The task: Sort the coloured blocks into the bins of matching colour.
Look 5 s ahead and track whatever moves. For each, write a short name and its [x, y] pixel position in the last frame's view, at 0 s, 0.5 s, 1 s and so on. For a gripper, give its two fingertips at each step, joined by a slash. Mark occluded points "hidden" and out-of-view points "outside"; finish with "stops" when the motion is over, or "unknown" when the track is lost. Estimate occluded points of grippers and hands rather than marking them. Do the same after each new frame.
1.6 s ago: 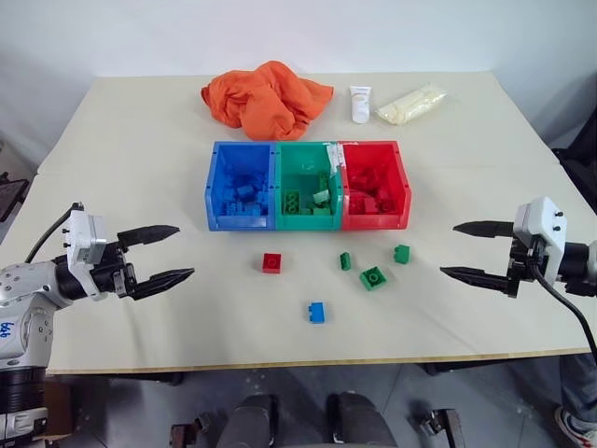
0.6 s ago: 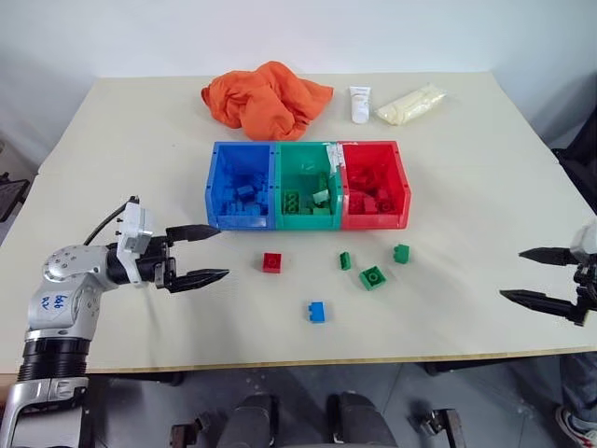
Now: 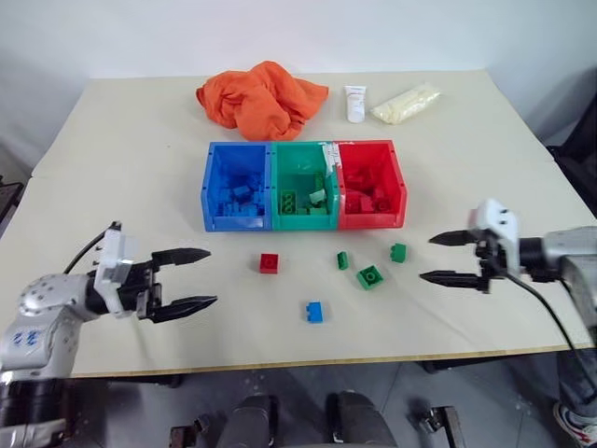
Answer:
small green block: [398, 253] [374, 217] [350, 180] [309, 166] [285, 198] stops
square green block: [369, 277] [367, 277] [365, 276] [369, 278] [367, 277] [368, 277] [368, 277] [368, 269] [352, 225] [329, 194] [319, 195]
left gripper: [211, 253]/[218, 298] [207, 249]/[216, 295] [203, 246]/[214, 291] [205, 240]/[217, 287] [209, 238]/[222, 283] [212, 237]/[224, 280] [206, 240]/[219, 284] [204, 248]/[220, 293] [206, 245]/[222, 290] [206, 249]/[221, 294] [197, 262]/[209, 309]
right gripper: [427, 241]/[419, 275] [390, 206]/[382, 234] [353, 170]/[344, 193] [309, 144]/[295, 166] [329, 161]/[313, 197] [398, 211]/[390, 254] [419, 252]/[415, 293] [362, 256]/[365, 294] [349, 213]/[345, 245] [333, 182]/[327, 214] [341, 181]/[337, 220]

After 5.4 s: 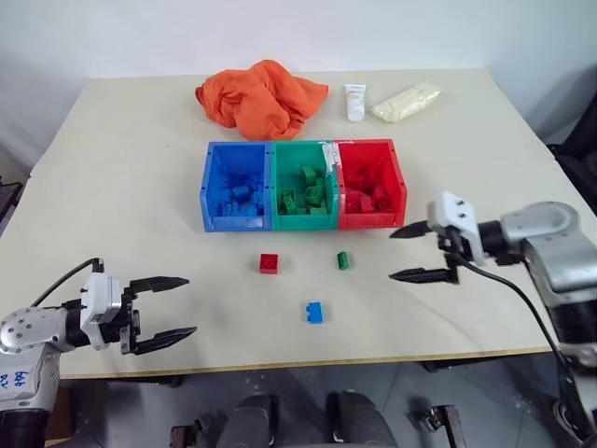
narrow green block: [342, 260] [342, 260] [343, 260] [345, 259] [345, 254] [315, 195] [292, 177] stops
left gripper: [189, 281]/[197, 329] [189, 273]/[197, 319] [192, 275]/[201, 321] [197, 280]/[208, 327] [202, 284]/[214, 332] [207, 272]/[219, 321] [211, 268]/[223, 314] [211, 264]/[222, 311] [210, 266]/[221, 313] [211, 273]/[222, 320] [211, 282]/[224, 329]
right gripper: [389, 236]/[388, 276] [408, 248]/[404, 289] [386, 253]/[382, 288] [361, 251]/[358, 279] [336, 245]/[334, 267] [314, 184]/[302, 208] [308, 167]/[297, 205] [346, 204]/[344, 249] [371, 274]/[377, 317] [324, 285]/[331, 324] [307, 296]/[312, 320]

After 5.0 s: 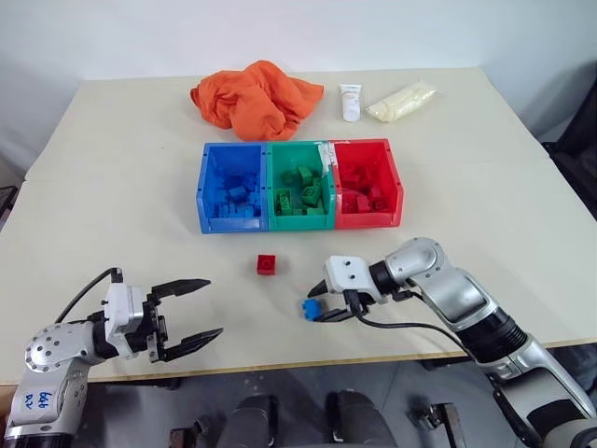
small green block: [284, 200] [284, 200] hidden [278, 202] [282, 201] [286, 200] [282, 200] [293, 198] [298, 198] [299, 196] hidden
square green block: [311, 194] [311, 194] hidden [304, 196] [308, 195] [313, 194] [310, 194] [320, 194] [325, 194] [326, 194] hidden
narrow green block: [288, 177] [288, 177] hidden hidden hidden [292, 177] [287, 177] [298, 176] [303, 176] [305, 176] hidden
blue block: [312, 309] [291, 259] [250, 187] [233, 184] [236, 185] [239, 187] [235, 189] [245, 187] [250, 186] stops
red block: [267, 264] [266, 265] [263, 266] [261, 267] [265, 265] [268, 264] [266, 265] [274, 263] [281, 259] [339, 219] [365, 188]
left gripper: [211, 282]/[224, 329] [215, 276]/[228, 323] [221, 266]/[234, 312] [218, 265]/[232, 310] [209, 266]/[226, 309] [199, 267]/[220, 308] [253, 252]/[270, 290] [278, 244]/[292, 276] [294, 246]/[300, 265] [352, 200]/[365, 224] [380, 151]/[404, 186]
right gripper: [307, 296]/[312, 320] [292, 248]/[292, 270] [256, 167]/[246, 196] [260, 159]/[247, 200] [312, 187]/[305, 227] [364, 215]/[362, 255] [378, 222]/[376, 263] [380, 224]/[374, 266] [401, 219]/[391, 259] [424, 218]/[407, 257] [437, 221]/[415, 260]

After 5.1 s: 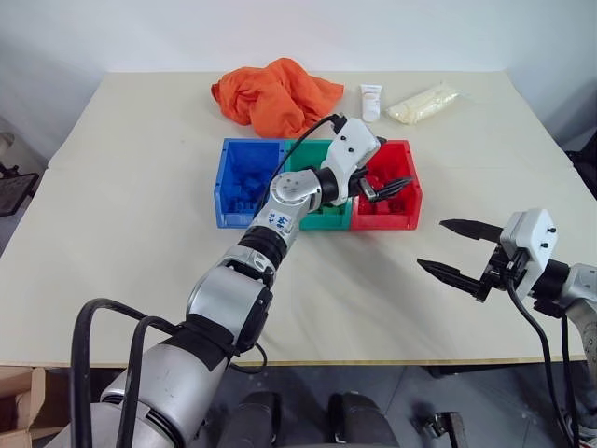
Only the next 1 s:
left gripper: [386, 141]/[412, 178] [336, 177]/[346, 221] [217, 225]/[234, 263]
right gripper: [439, 222]/[416, 260] [438, 216]/[416, 253] [422, 214]/[409, 252]

